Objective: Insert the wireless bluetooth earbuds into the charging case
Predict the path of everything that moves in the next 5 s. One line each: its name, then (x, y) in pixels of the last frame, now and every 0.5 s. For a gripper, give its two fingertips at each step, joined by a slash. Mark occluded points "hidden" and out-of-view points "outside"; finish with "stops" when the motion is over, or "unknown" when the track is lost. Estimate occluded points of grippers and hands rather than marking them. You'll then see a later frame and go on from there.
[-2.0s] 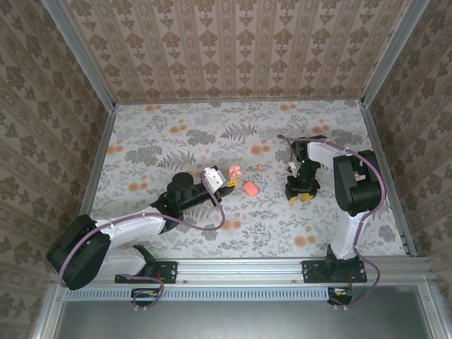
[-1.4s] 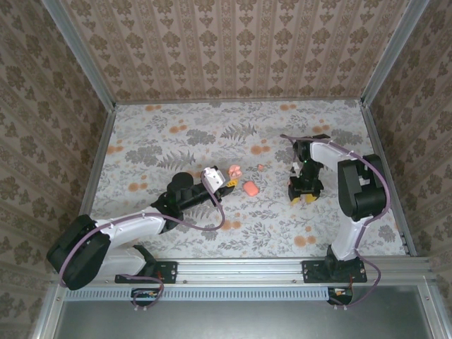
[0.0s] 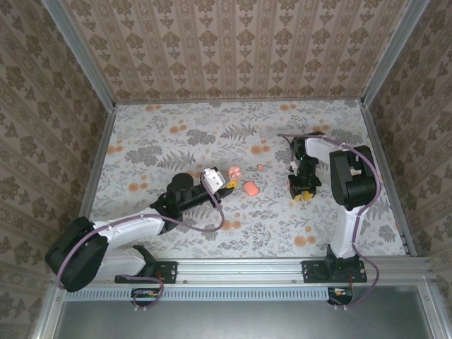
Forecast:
round pale pink charging case: (234, 173) (235, 175) (240, 180) (246, 182) (249, 182) stops
pale pink earbud A: (235, 172) (236, 173) (241, 178) (247, 180) (250, 179) stops
pale pink earbud B: (302, 202) (303, 202) hidden hidden hidden (258, 180) (257, 180) (256, 181) stops
robot's left gripper: (234, 177)/(236, 181) (234, 178)/(236, 182) (238, 183)/(240, 186) (247, 186)/(248, 189) stops
robot's right gripper: (297, 201)/(304, 200) (299, 201)/(303, 200) (296, 201)/(300, 201) (285, 193)/(288, 194) (269, 179)/(272, 180) (260, 175)/(263, 177) (257, 180)/(259, 182) (255, 179)/(258, 180) stops

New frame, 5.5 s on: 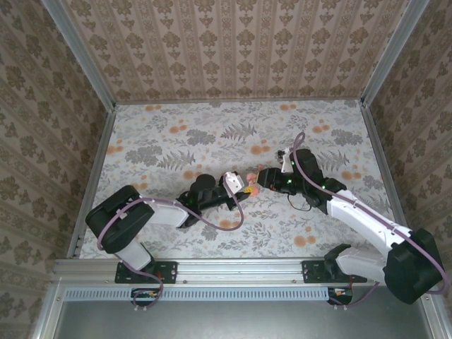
robot's right gripper: (257, 178)/(263, 180) (257, 178)/(263, 180) (254, 178)/(261, 180) (253, 180)/(260, 182) (257, 175)/(265, 177) (274, 163)/(282, 164) (272, 172)/(279, 160) (260, 192)/(263, 174) (250, 193)/(251, 176) (251, 188)/(251, 173) (260, 185)/(262, 170)

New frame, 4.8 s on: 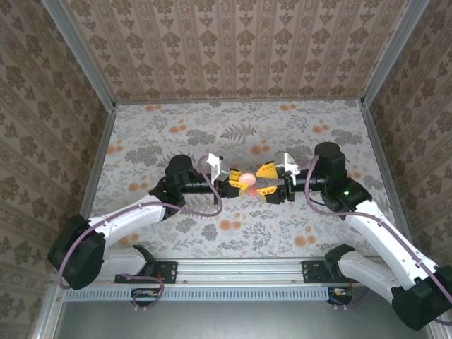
round pale pink charging case: (247, 179) (246, 179) (245, 179) (247, 183) (255, 183) (266, 178) (277, 173) (290, 173) (304, 175) (308, 177) (309, 177)
robot's left gripper: (248, 182)/(248, 186) (247, 181)/(248, 186) (247, 182)/(247, 186) (245, 174)/(248, 192) (237, 168)/(244, 195) (196, 159)/(219, 171) (192, 166)/(215, 174) (198, 163)/(220, 173) (205, 159)/(226, 170) (209, 159)/(230, 170) (212, 156)/(233, 168)
robot's right gripper: (256, 190)/(257, 175) (254, 183)/(255, 170) (249, 182)/(249, 177) (250, 184)/(250, 181) (253, 186)/(253, 183) (257, 185)/(258, 182) (275, 172)/(277, 170) (299, 169)/(301, 167) (307, 173)/(309, 172) (309, 175)/(311, 174) (310, 175)/(315, 173)

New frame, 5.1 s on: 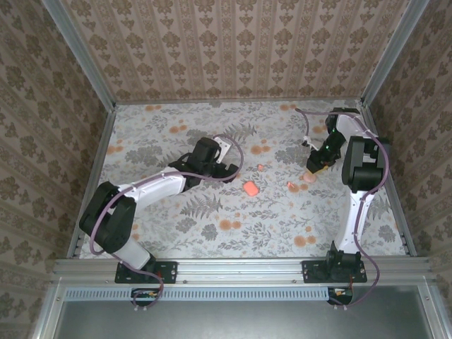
robot's left gripper: (213, 156)/(234, 168) (214, 154)/(235, 167) (212, 166)/(233, 177) (217, 180)/(234, 191) (237, 179)/(251, 191) (241, 180)/(255, 192) (241, 185)/(254, 197) (242, 185)/(252, 196) (243, 188)/(251, 198) (234, 198)/(240, 207) (241, 184)/(247, 194)
robot's right gripper: (310, 175)/(316, 173) (311, 166)/(319, 164) (286, 189)/(297, 186) (274, 181)/(288, 183) (284, 184)/(297, 189) (284, 187)/(296, 193) (286, 187)/(298, 193) (287, 186)/(299, 193) (289, 184)/(300, 190) (283, 178)/(290, 183) (276, 178)/(282, 182)

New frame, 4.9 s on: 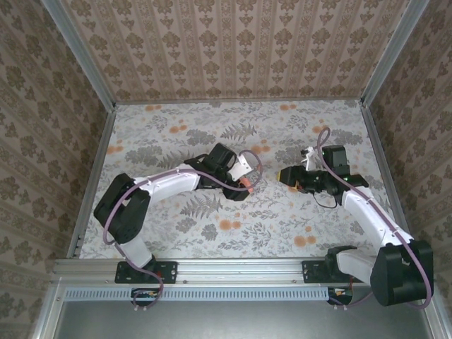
rectangular coral charging case: (246, 185) (247, 184) (247, 182) (247, 181) (246, 180) (247, 179) (251, 178) (252, 185) (247, 194) (243, 197) (243, 197)
robot's left gripper: (241, 185)/(247, 194) (243, 181)/(248, 191) (244, 179)/(249, 190) (244, 177)/(249, 188) (244, 176)/(248, 187) (241, 172)/(250, 190) (240, 169)/(246, 192) (240, 174)/(240, 196) (241, 189)/(237, 204) (241, 194)/(237, 205) (241, 195)/(239, 203)
robot's right gripper: (277, 177)/(283, 181) (264, 180)/(269, 183) (257, 180)/(262, 182) (250, 179)/(255, 180) (246, 181)/(250, 182) (247, 181)/(249, 181) (254, 181)/(255, 179) (257, 190)/(257, 186) (250, 200)/(249, 196) stops

